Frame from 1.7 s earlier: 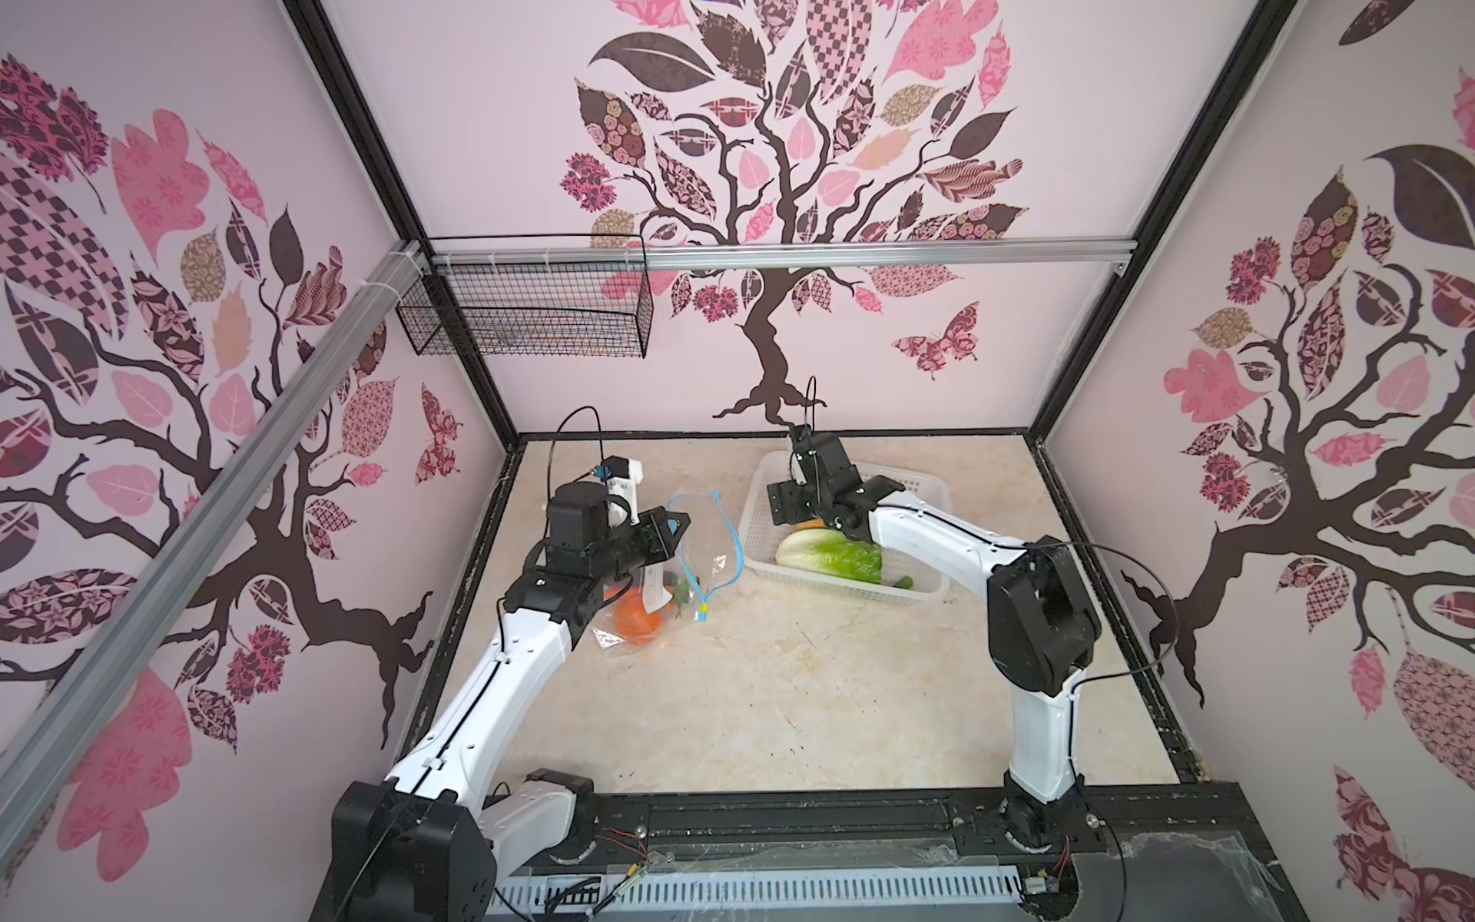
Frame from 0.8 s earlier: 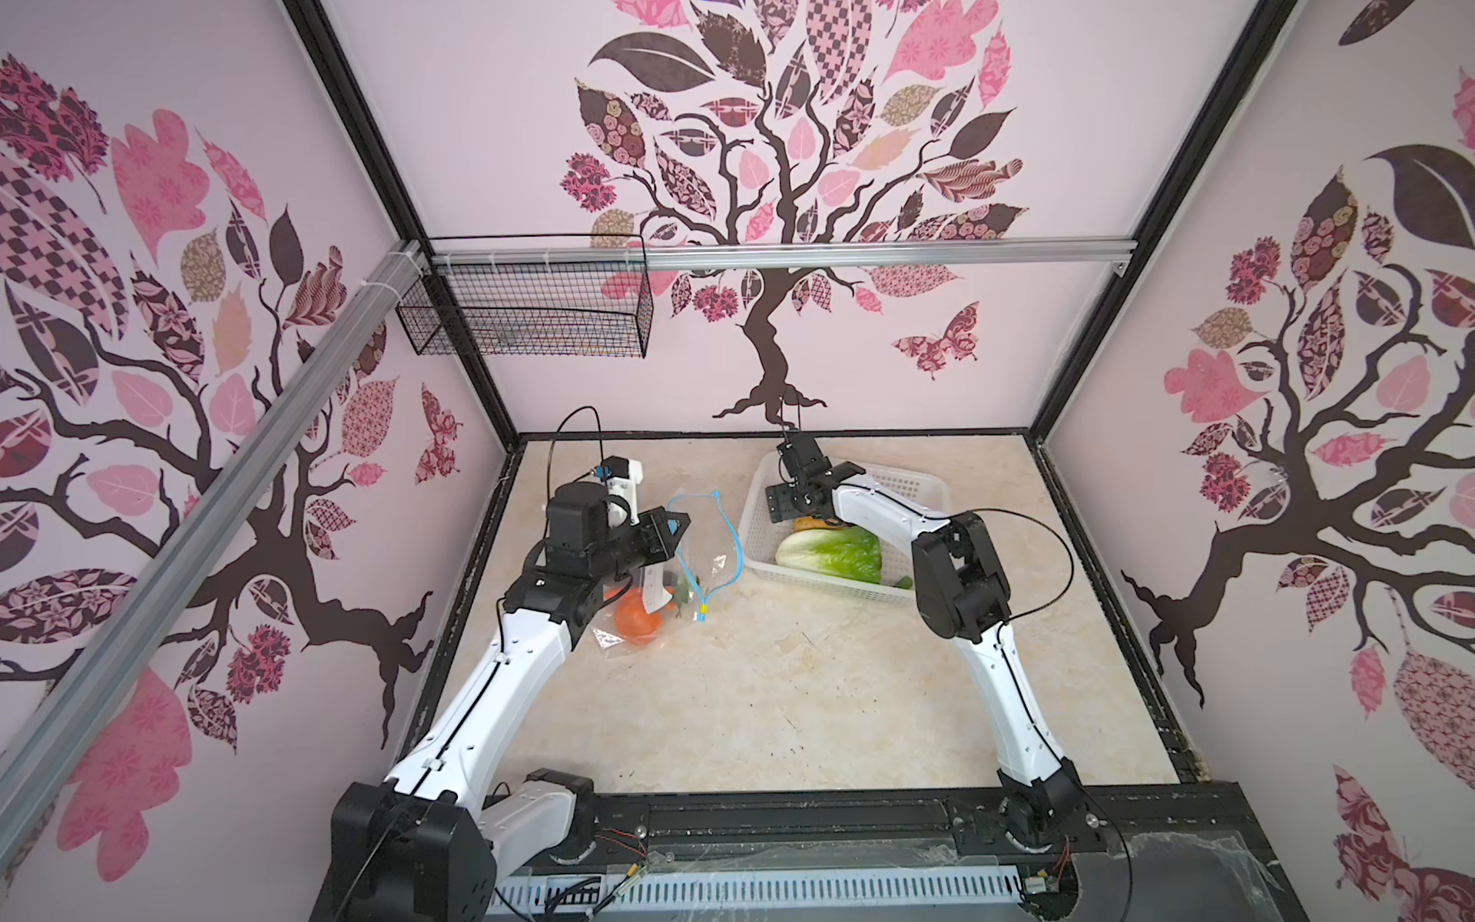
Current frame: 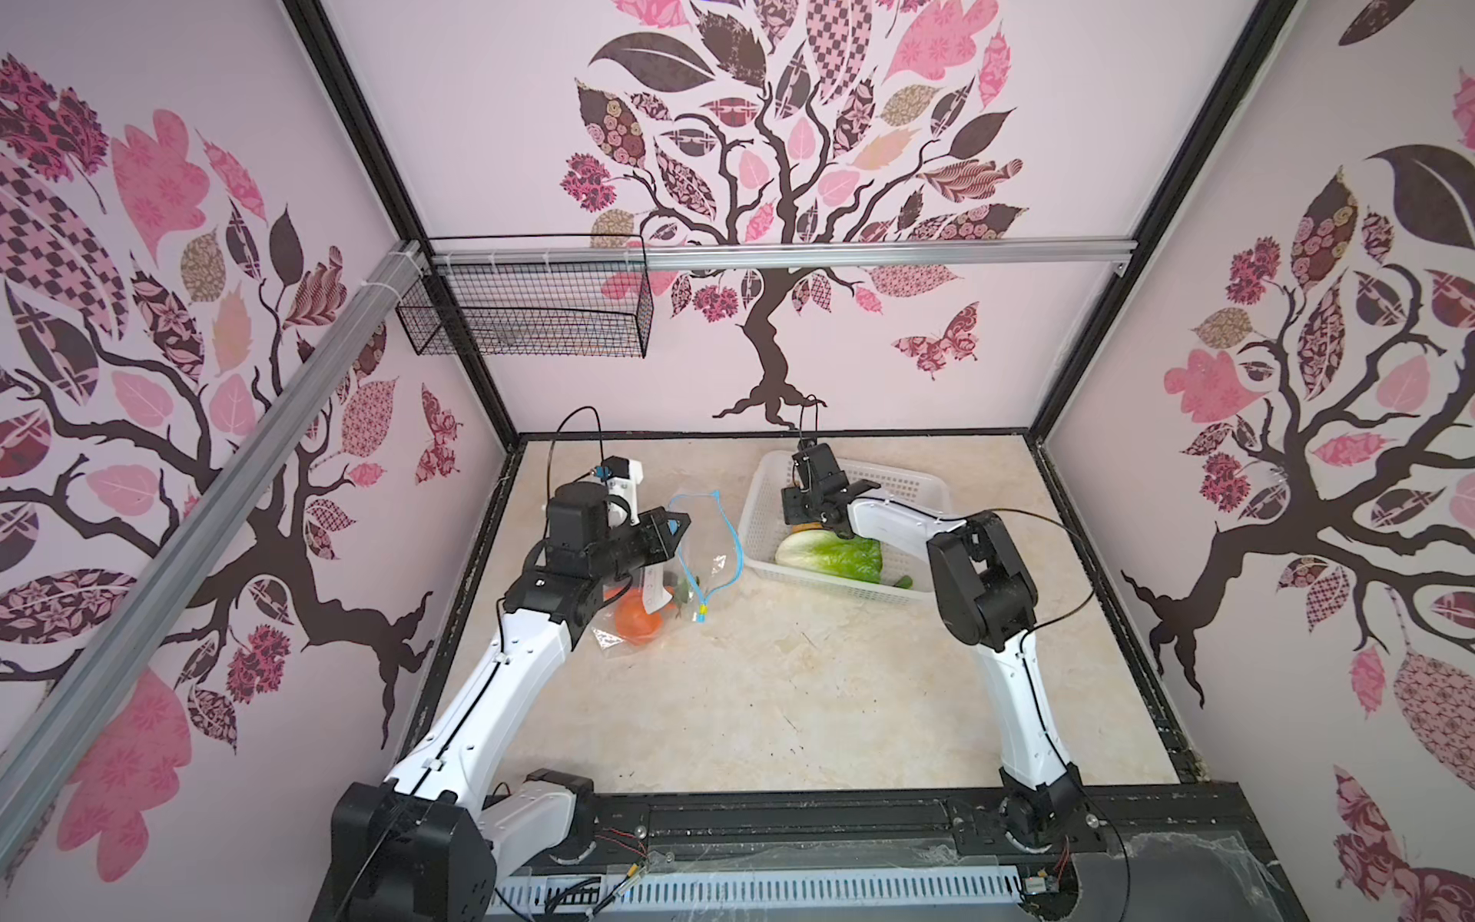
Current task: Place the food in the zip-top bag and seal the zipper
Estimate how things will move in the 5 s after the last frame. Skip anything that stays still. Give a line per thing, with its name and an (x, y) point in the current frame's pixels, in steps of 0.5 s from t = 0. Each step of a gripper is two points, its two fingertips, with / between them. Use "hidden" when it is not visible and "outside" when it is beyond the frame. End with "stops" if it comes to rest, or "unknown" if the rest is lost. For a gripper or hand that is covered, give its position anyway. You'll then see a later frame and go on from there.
tan potato: hidden hidden (797, 505) (770, 522) (748, 533) (726, 544) (690, 568) (643, 601) stops
robot's right gripper: (785, 503)/(815, 499) (796, 495)/(826, 491) (788, 503)/(813, 492) (741, 548)/(758, 529) (706, 560)/(724, 542) (696, 558)/(718, 540) (683, 571)/(716, 542) (702, 565)/(736, 531) (775, 595)/(813, 562) (799, 589)/(833, 562) (765, 573)/(801, 548)

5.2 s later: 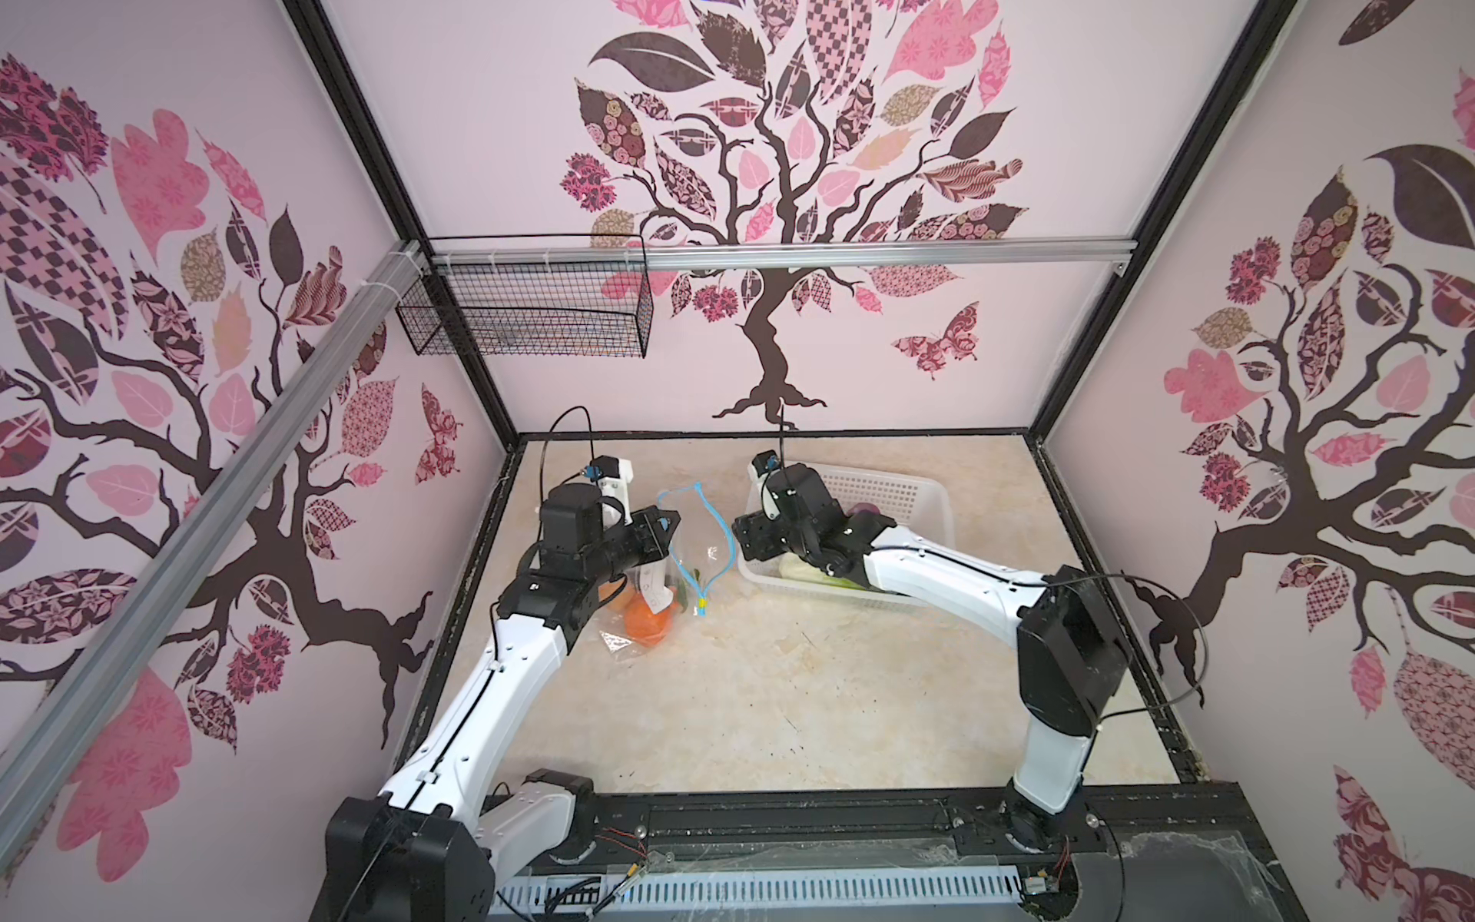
green napa cabbage: (834, 565) (834, 565) (842, 532) (863, 550) (865, 557) (864, 558) (866, 558) (856, 568) (849, 563) stops
yellow-orange oval food: hidden hidden hidden (823, 542) (819, 548) (818, 549) (818, 549) (806, 583) stops
purple onion: (862, 519) (862, 519) (852, 494) (836, 507) (834, 509) (834, 509) (834, 509) (800, 538) (781, 551) stops
robot's left gripper: (676, 516)/(677, 516) (653, 515)/(653, 515) (652, 515)/(653, 515) (652, 515)/(654, 515) (655, 514)/(656, 514) (662, 515)/(662, 515) (663, 516)/(663, 515) (663, 516)/(664, 516) (663, 516)/(664, 516) (674, 520)/(676, 520) (714, 539)/(714, 539)
robot's right gripper: (735, 529)/(774, 514) (733, 512)/(768, 507) (738, 505)/(752, 502) (757, 565)/(768, 556) (785, 548)/(826, 533) (887, 541)/(942, 554) (891, 565)/(924, 573) (897, 561)/(908, 563) (892, 547)/(902, 546) (881, 507)/(921, 503) (820, 536)/(861, 524)

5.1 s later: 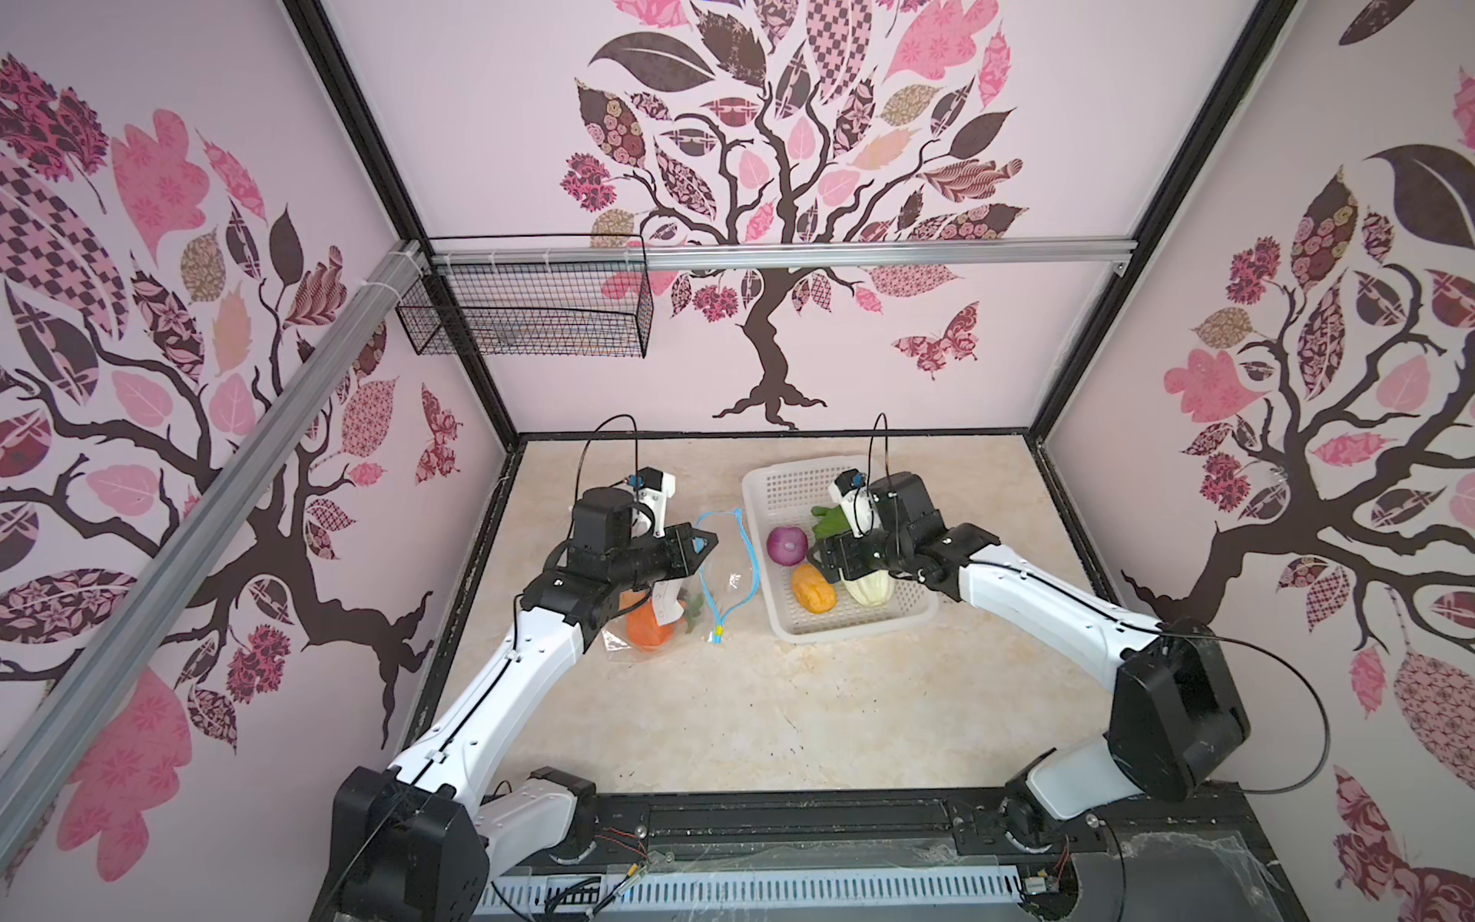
yellow-orange oval food: (811, 588) (811, 588) (815, 587) (813, 569) (800, 529) (765, 496) (716, 529) (701, 537) (666, 579) stops
robot's left gripper: (714, 539)/(715, 539) (712, 539)/(713, 538) (708, 538)/(709, 538) (706, 539)/(707, 539) (688, 523)/(689, 523) stops
robot's right gripper: (809, 554)/(848, 540) (794, 595)/(830, 580) (794, 605)/(832, 586) (806, 600)/(826, 589) (803, 541)/(824, 532) (755, 507)/(771, 496) (702, 564)/(716, 551) (687, 564)/(708, 548) (697, 567)/(726, 544) (773, 522)/(812, 508) (769, 530)/(801, 521)

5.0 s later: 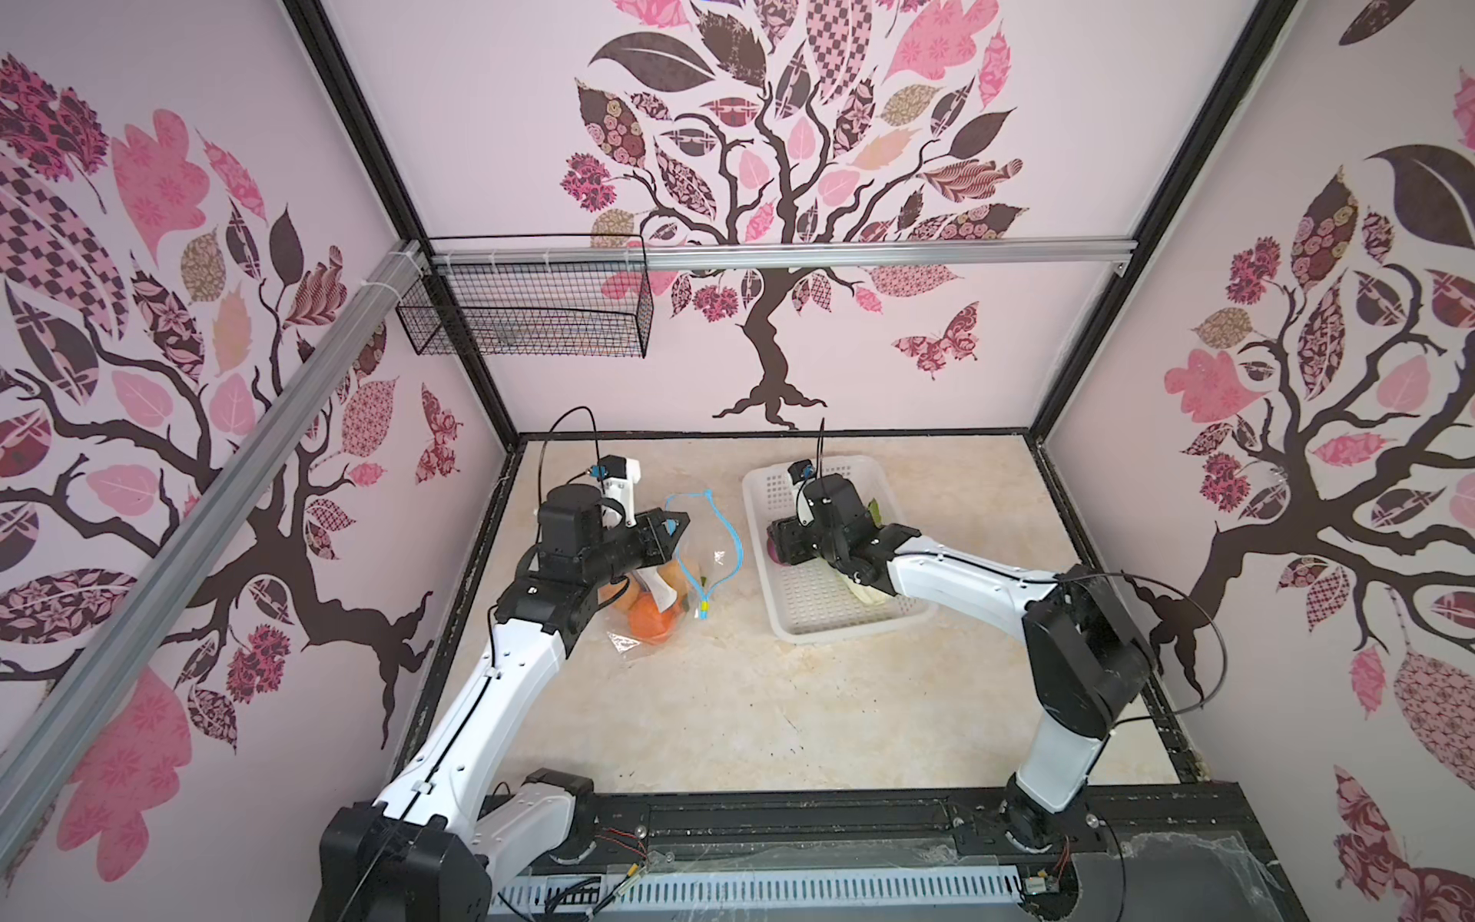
purple onion: (786, 546) (786, 544) (786, 545) (786, 546) (788, 546) (792, 549) (795, 551) (797, 551) (801, 551) (803, 542) (796, 512)
robot's right gripper: (769, 530)/(801, 521) (773, 535)/(805, 528) (768, 541)/(806, 532) (768, 544)/(808, 535) (770, 541)/(804, 534) (779, 535)/(809, 529) (779, 548)/(818, 538) (784, 549)/(826, 536) (793, 551)/(827, 539) (793, 546)/(829, 535) (780, 514)/(815, 500)

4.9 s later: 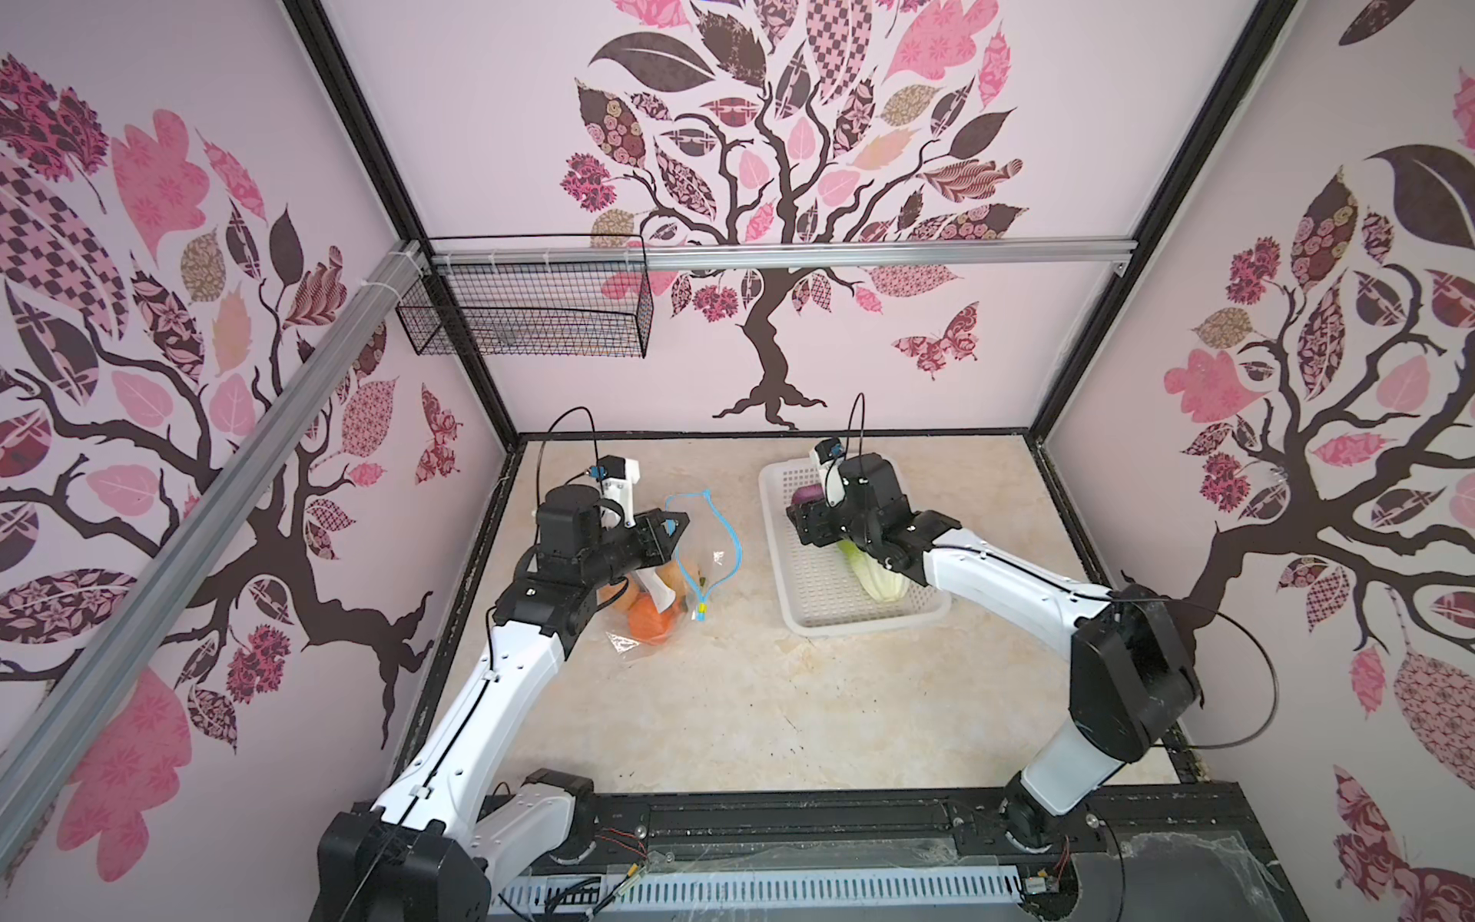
purple onion: (809, 505) (747, 542) (712, 544) (703, 557) (697, 565) (696, 565) (703, 565) (690, 589) (705, 604) stops
robot's left gripper: (685, 518)/(686, 518) (688, 520)/(689, 519) (695, 522)/(696, 522) (692, 521)/(693, 521) (687, 517)/(688, 517) (687, 517)/(688, 517) (672, 513)/(673, 513) (629, 483)/(630, 483) (671, 506)/(672, 506) (682, 509)/(682, 509) (687, 512)/(688, 512)
robot's right gripper: (788, 511)/(825, 499) (728, 557)/(752, 530) (685, 566)/(708, 538) (679, 574)/(707, 542) (716, 542)/(744, 517) (728, 547)/(740, 540) (737, 529)/(738, 529) (721, 488)/(722, 487) (754, 515)/(757, 514) (771, 503)/(821, 486) (859, 527)/(913, 526)

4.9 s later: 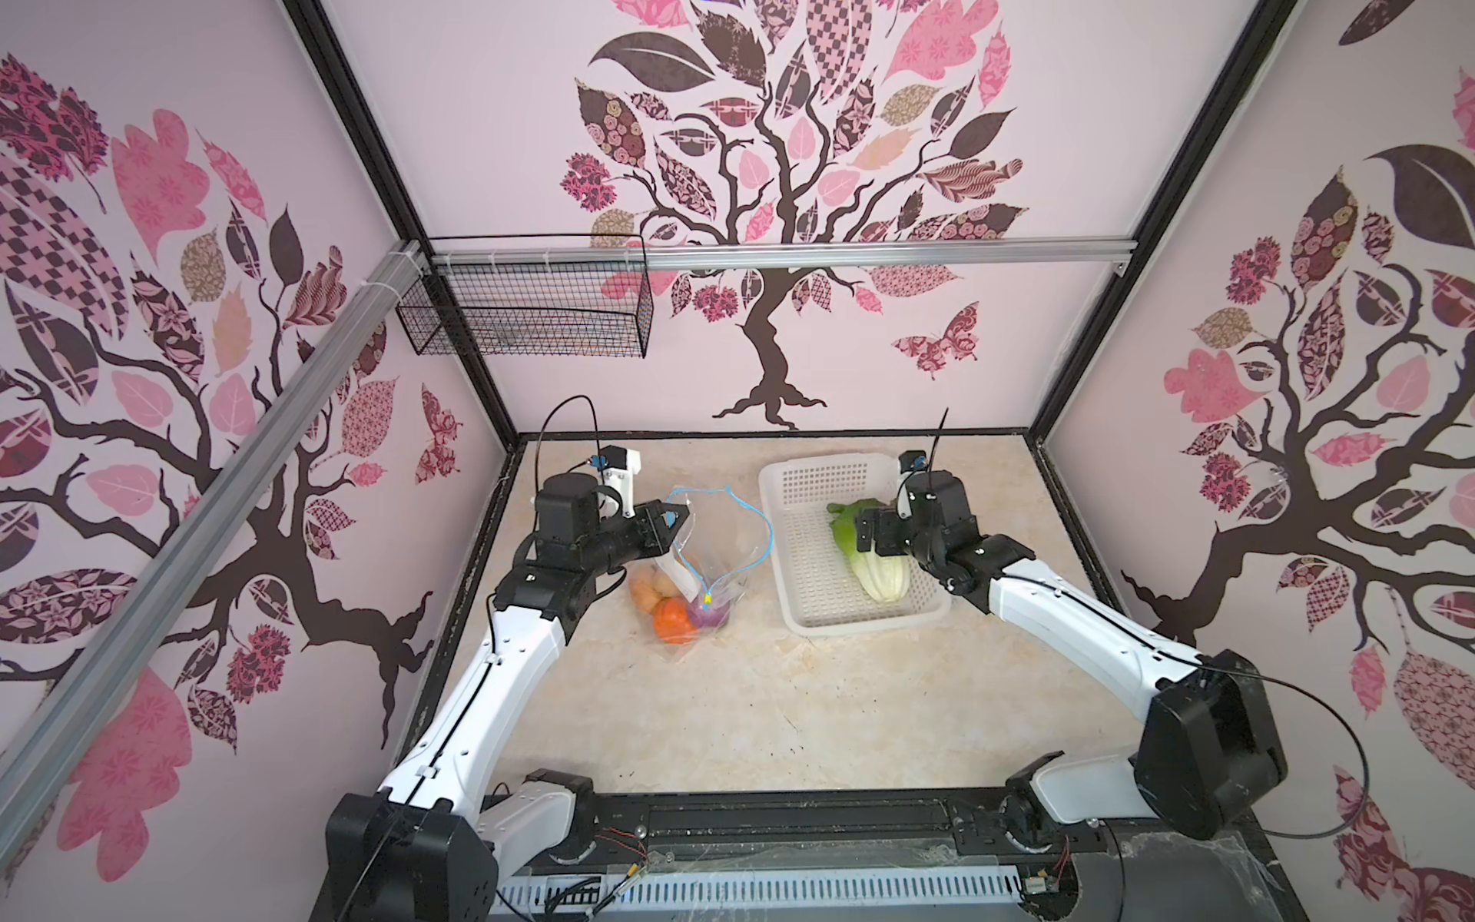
green napa cabbage: (871, 549) (871, 549) (870, 549) (868, 549) (868, 549) (869, 549) (843, 521) (811, 486) (779, 452) (748, 480) (724, 508)
robot's right gripper: (851, 517)/(905, 513) (857, 544)/(908, 543) (846, 549)/(897, 544) (843, 556)/(893, 545) (841, 567)/(889, 549) (854, 572)/(894, 555) (848, 554)/(882, 544) (808, 483)/(837, 477) (757, 471)/(773, 456) (702, 511)/(718, 484) (694, 528)/(717, 496)

